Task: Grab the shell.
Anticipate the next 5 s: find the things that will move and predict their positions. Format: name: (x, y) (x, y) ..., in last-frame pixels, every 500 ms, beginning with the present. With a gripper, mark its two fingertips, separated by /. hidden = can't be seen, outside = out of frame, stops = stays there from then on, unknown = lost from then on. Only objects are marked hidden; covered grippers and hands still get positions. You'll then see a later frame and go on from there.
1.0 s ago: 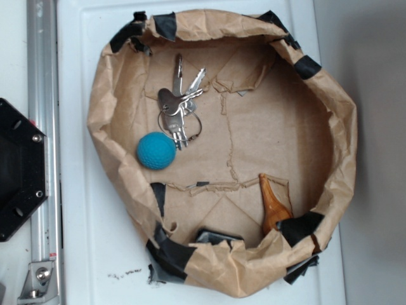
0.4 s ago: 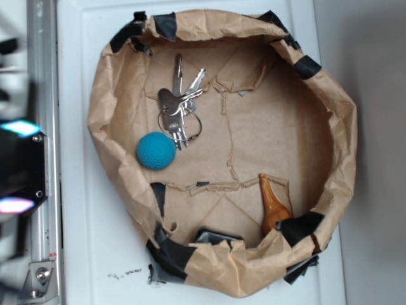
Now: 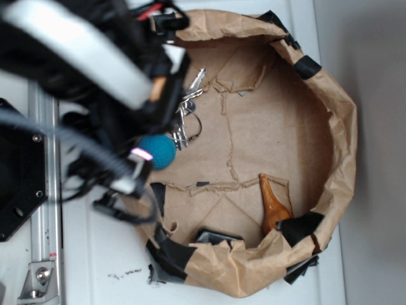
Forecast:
brown spiral shell: (276, 213) (276, 213) (276, 213) hidden (276, 213) (274, 215) (249, 217) (249, 217) (249, 217) hidden hidden
black robot gripper: (174, 62)/(131, 173) (242, 79)/(205, 166) (289, 156)/(247, 229) (299, 187)/(256, 252) (296, 169)/(244, 236) (293, 169)/(255, 224) (280, 108)/(247, 184) (276, 108)/(230, 182) (283, 125)/(214, 187) (285, 167)/(213, 222) (282, 198)/(214, 243)

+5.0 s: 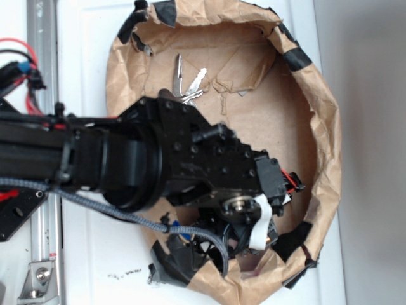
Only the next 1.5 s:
black robot gripper: (282, 198)/(214, 243) (278, 182)/(228, 231) (270, 132)/(242, 186) (234, 101)/(216, 157)

